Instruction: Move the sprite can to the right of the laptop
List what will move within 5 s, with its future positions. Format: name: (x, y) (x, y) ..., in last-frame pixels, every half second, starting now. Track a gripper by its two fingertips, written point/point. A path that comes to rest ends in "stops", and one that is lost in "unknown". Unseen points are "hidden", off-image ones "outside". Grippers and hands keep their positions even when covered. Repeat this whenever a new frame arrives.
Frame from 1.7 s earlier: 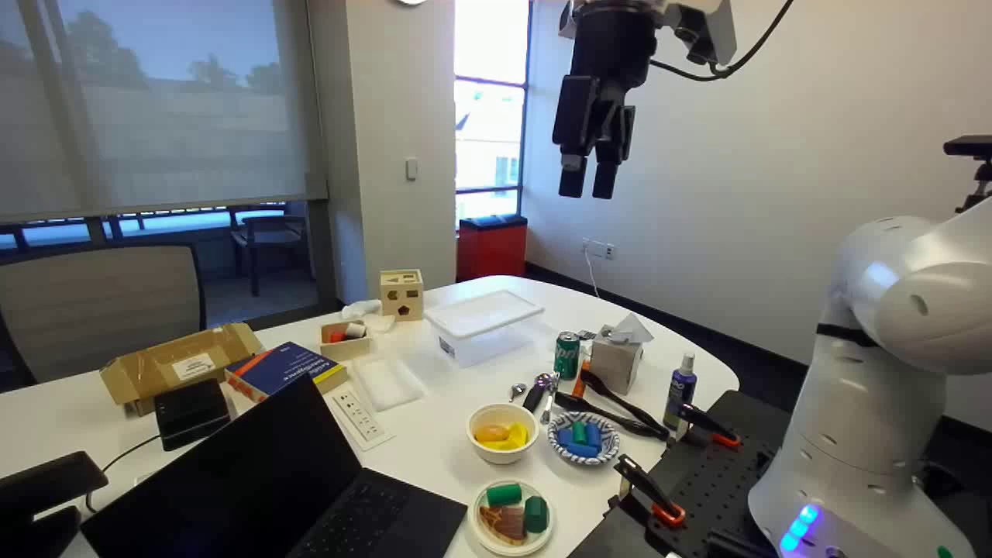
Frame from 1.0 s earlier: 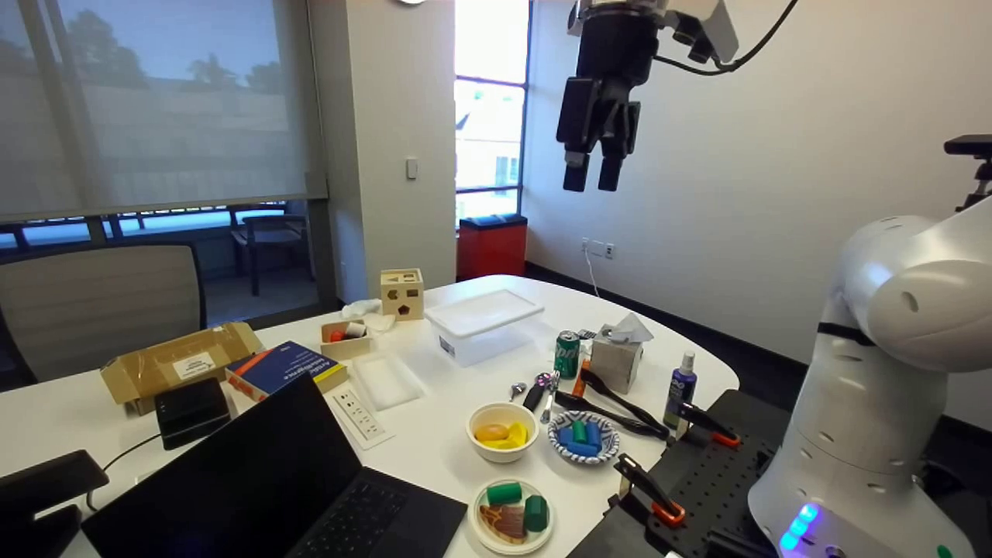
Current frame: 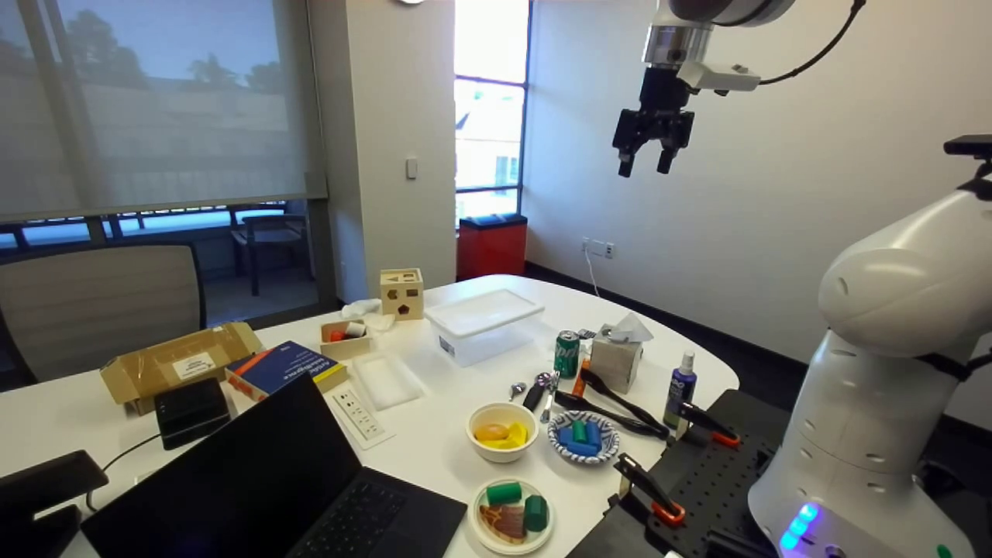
gripper: (658, 174)/(624, 177) (629, 229)/(594, 230) (593, 279)/(559, 279) (587, 305)/(553, 305) (596, 315)/(563, 312) (602, 327)/(569, 323) (595, 335)/(563, 330) (589, 339)/(557, 332) stops

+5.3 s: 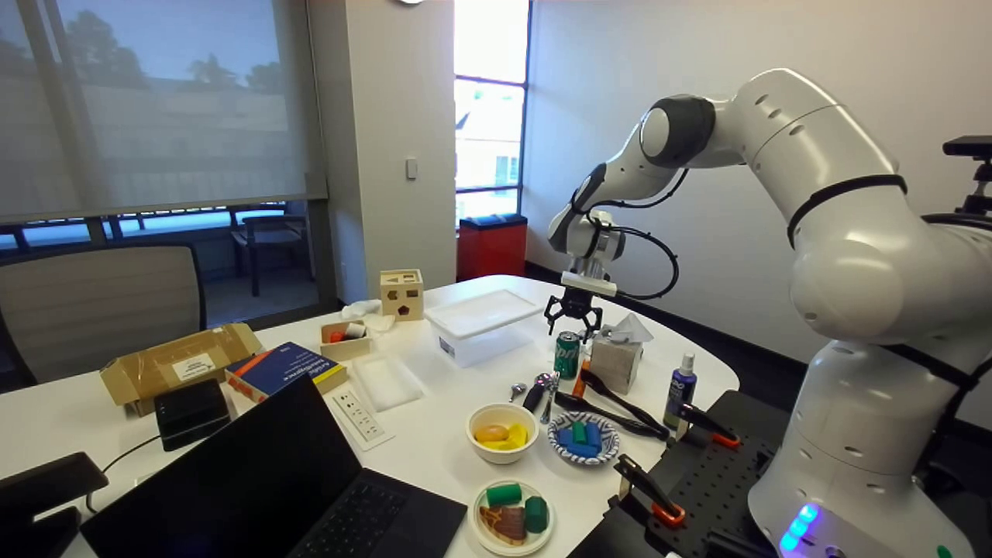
green Sprite can: (567, 355) (567, 355) (567, 355) (565, 353) (524, 343) (486, 335) (470, 367) (455, 398) (442, 422) stops
gripper: (584, 344)/(553, 336) (585, 347)/(554, 338) (580, 348)/(557, 342) (580, 344)/(559, 338) (558, 310)/(536, 304) (500, 323)/(476, 322) (468, 362)/(444, 365) (466, 392)/(447, 399) (457, 401)/(439, 410) (457, 394)/(434, 405) (477, 342)/(455, 346)

